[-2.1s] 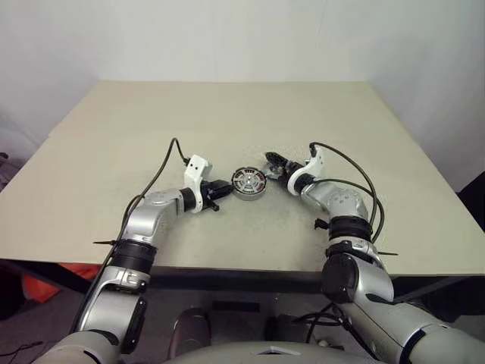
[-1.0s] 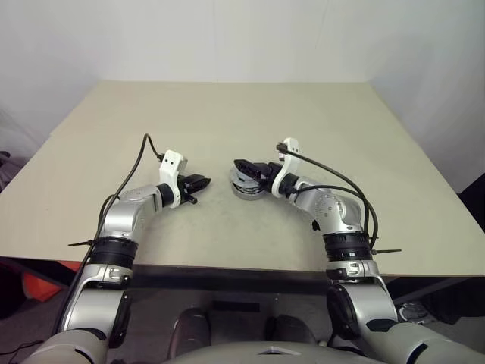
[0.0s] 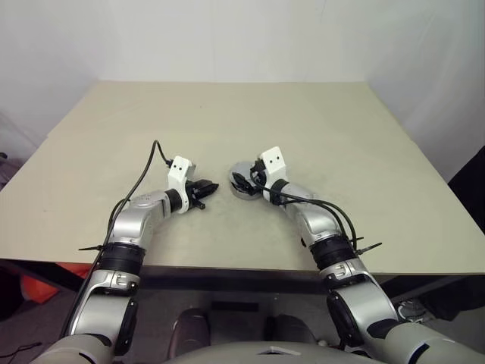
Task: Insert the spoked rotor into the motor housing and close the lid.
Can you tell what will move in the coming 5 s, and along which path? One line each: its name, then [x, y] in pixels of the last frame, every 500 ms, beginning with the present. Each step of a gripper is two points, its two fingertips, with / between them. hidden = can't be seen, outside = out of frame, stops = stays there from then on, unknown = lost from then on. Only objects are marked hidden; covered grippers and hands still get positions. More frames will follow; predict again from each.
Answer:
left gripper: [220, 184]/[213, 182] [219, 184]/[213, 182] [218, 184]/[211, 181] [219, 184]/[213, 182] [220, 188]/[213, 186] [220, 188]/[213, 186] [223, 189]/[216, 187] [233, 180]/[227, 180] [229, 185]/[223, 184] stops
right gripper: [232, 173]/[251, 168] [230, 177]/[251, 168] [236, 176]/[254, 166] [236, 180]/[254, 168] [236, 179]/[254, 167] [236, 178]/[254, 166] [237, 181]/[255, 168] stops

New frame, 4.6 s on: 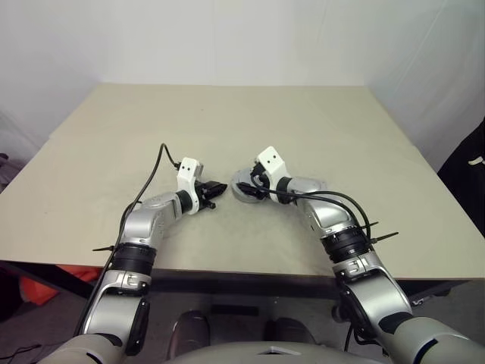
left gripper: [228, 185]/[222, 184] [228, 188]/[222, 187] [229, 190]/[224, 188] [229, 190]/[223, 189] [228, 191]/[223, 190] [238, 168]/[232, 170] [240, 175]/[234, 177] [242, 176]/[236, 185] stops
right gripper: [236, 184]/[254, 169] [236, 183]/[254, 168] [236, 182]/[254, 167] [236, 182]/[254, 167] [235, 183]/[252, 168] [235, 183]/[252, 168] [236, 183]/[253, 168] [239, 177]/[259, 158] [252, 173]/[270, 167] [262, 176]/[278, 188] [248, 177]/[262, 193]

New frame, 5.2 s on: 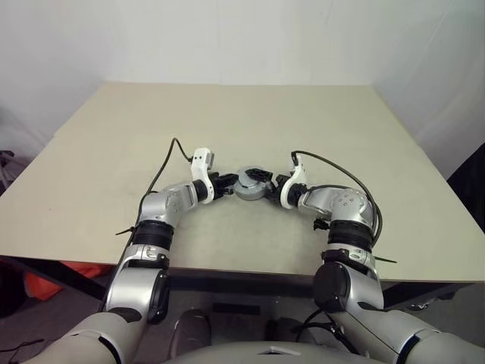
grey round lid: [251, 180] [249, 177] [237, 156] [224, 135] [220, 138] [220, 143] [186, 149] [144, 163] [121, 176] stops
round motor housing with rotor: [251, 185] [249, 182] [237, 161] [224, 140] [220, 143] [220, 147] [186, 152] [145, 167] [122, 180] stops
left gripper: [239, 176]/[235, 186] [236, 177]/[233, 187] [217, 154]/[219, 168] [198, 131]/[204, 150] [209, 125]/[212, 144] [217, 127]/[216, 145] [180, 135]/[182, 153] [135, 150]/[141, 168] [117, 162]/[125, 180] [174, 176]/[168, 179] [230, 190]/[211, 178]
right gripper: [245, 172]/[258, 190] [245, 174]/[255, 187] [233, 152]/[242, 168] [221, 130]/[230, 149] [215, 134]/[225, 152] [217, 128]/[228, 150] [224, 124]/[235, 145] [225, 129]/[236, 147] [227, 138]/[240, 153] [249, 153]/[268, 156] [272, 168]/[295, 159]

